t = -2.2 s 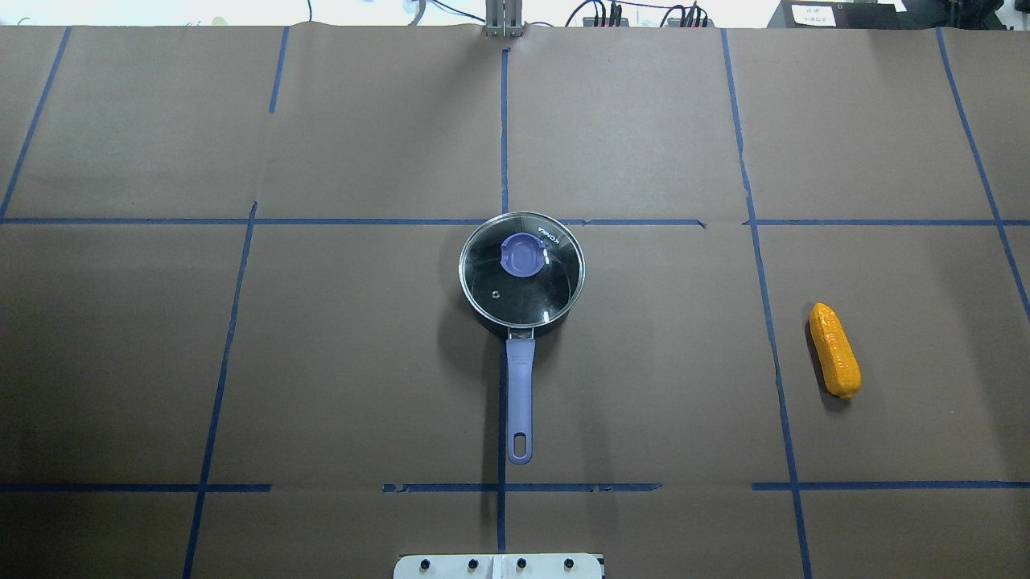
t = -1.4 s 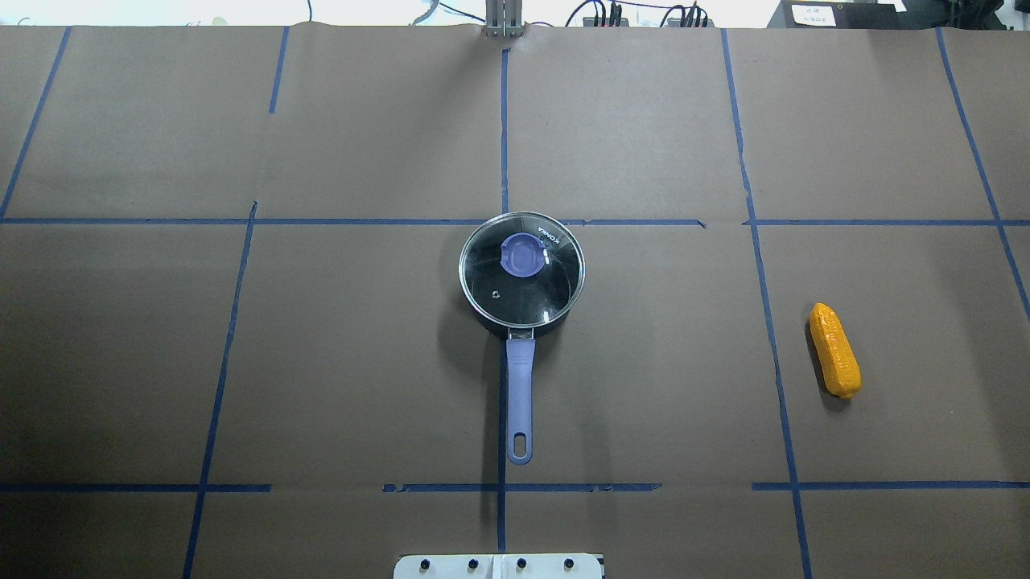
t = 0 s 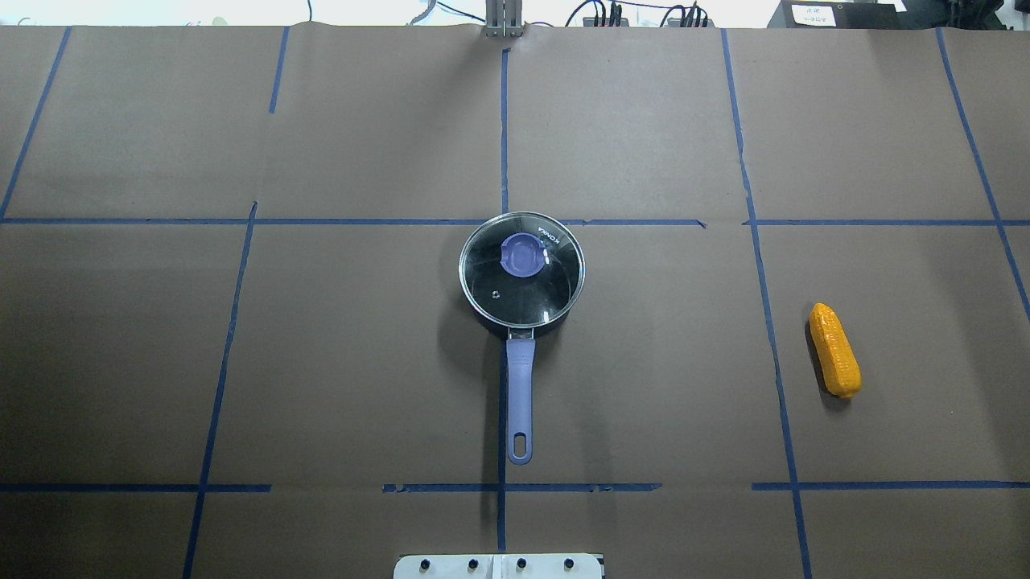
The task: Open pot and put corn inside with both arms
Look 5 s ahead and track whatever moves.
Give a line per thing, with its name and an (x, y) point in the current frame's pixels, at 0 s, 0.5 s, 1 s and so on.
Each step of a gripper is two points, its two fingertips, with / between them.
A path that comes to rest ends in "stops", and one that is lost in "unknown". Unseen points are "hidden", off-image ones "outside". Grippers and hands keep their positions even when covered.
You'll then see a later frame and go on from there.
glass lid with purple knob: (521, 269) (521, 269) (521, 269) (521, 269) (521, 269) (521, 269) (521, 269) (521, 269) (521, 269) (499, 268) (466, 266)
robot's left gripper: outside outside/(34, 234) (216, 273)/(295, 268) (388, 264)/(463, 254) (476, 267)/(546, 256) (491, 273)/(558, 262) (492, 271)/(557, 261) (491, 271)/(552, 261) (502, 271)/(545, 264) (507, 264)/(549, 257) (469, 264)/(512, 256)

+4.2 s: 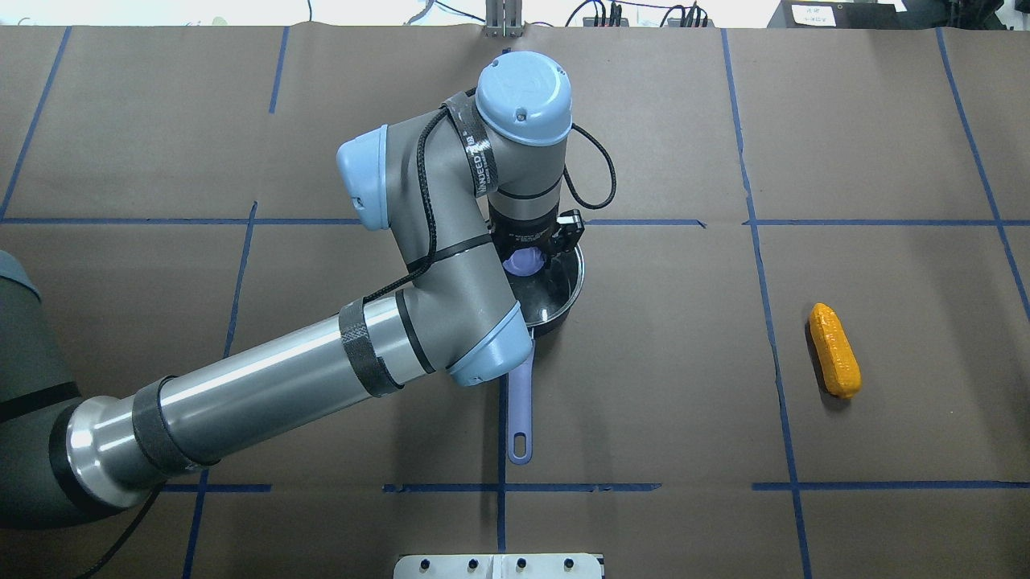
glass lid with purple knob: (521, 269) (488, 267) (454, 266) (390, 257) (343, 248) (314, 249) (316, 258) (319, 266) (321, 271) (317, 276) (313, 282)
robot's left gripper: (505, 270)/(546, 262) (504, 261)/(547, 253) (444, 265)/(487, 257) (360, 256)/(406, 251) (315, 245)/(362, 241) (286, 245)/(333, 244) (273, 252)/(319, 252) (286, 263)/(328, 261) (296, 270)/(338, 268) (291, 277)/(332, 275) (287, 283)/(328, 281)
robot's right gripper: outside outside outside (998, 203)/outside (890, 256)/(950, 265) (825, 309)/(883, 316) (803, 343)/(861, 345) (807, 349)/(866, 351) (809, 355)/(867, 357) (808, 361)/(864, 362) (814, 362)/(854, 363)

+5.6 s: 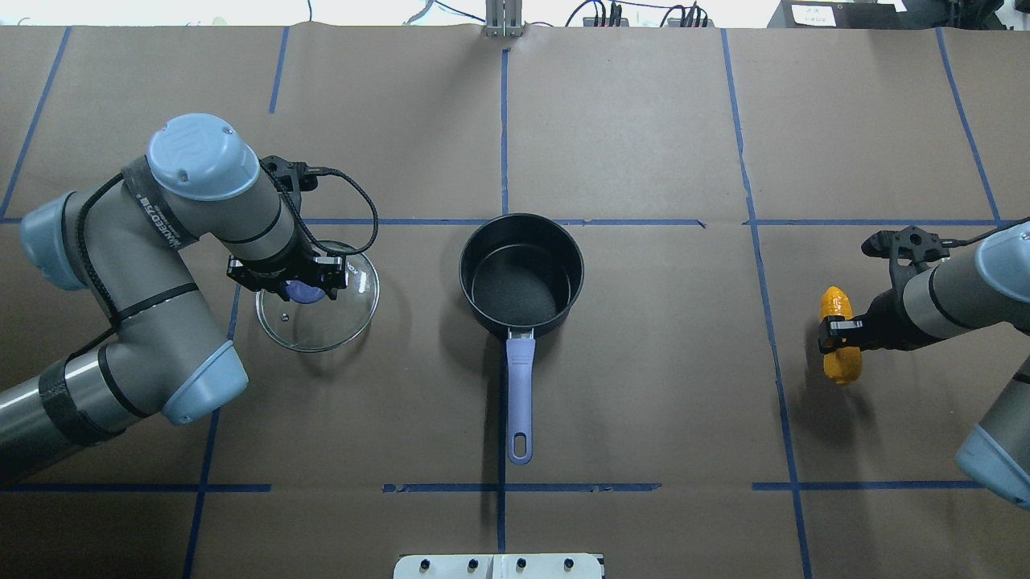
yellow corn cob: (839, 335) (840, 311) (796, 275) (718, 243) (615, 259) (559, 264) (530, 262) (523, 273) (516, 283) stops
robot's left gripper: (292, 298)/(333, 298) (295, 310)/(335, 309) (295, 311)/(335, 311) (282, 308)/(344, 308) (277, 294)/(339, 293) (220, 274)/(284, 274) (111, 244)/(176, 250) outside/(63, 232) outside outside outside
robot's right gripper: (821, 344)/(845, 345) (817, 318)/(841, 319) (769, 284)/(793, 285) (676, 256)/(703, 258) (598, 274)/(625, 276) (540, 276)/(567, 278) (513, 268)/(540, 270) (486, 261)/(541, 267) (516, 248)/(582, 253) (651, 196)/(717, 190) (851, 166)/(912, 152)

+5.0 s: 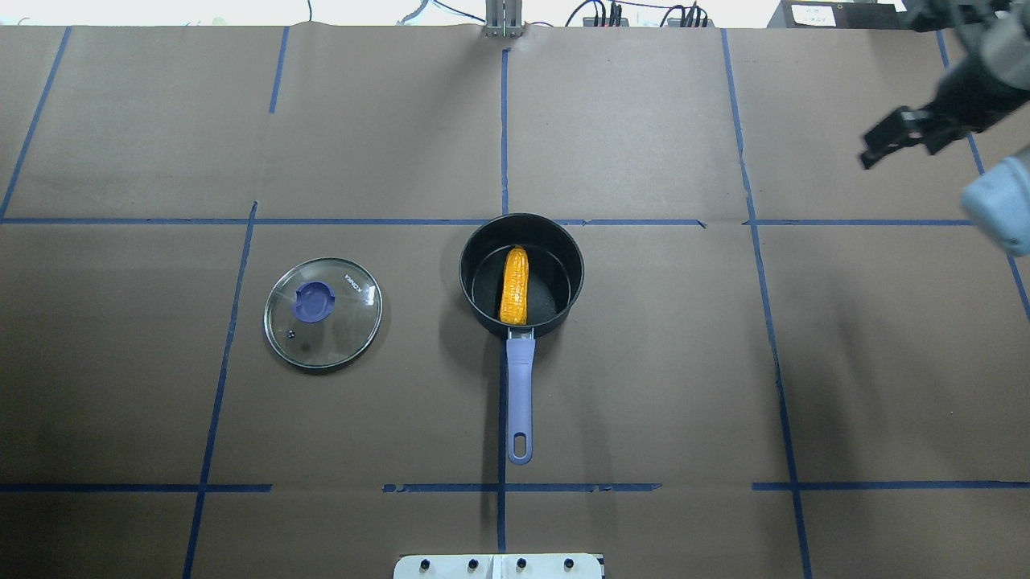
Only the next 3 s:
robot's right gripper: (851, 166)/(912, 152) (998, 189)/outside outside outside outside stops

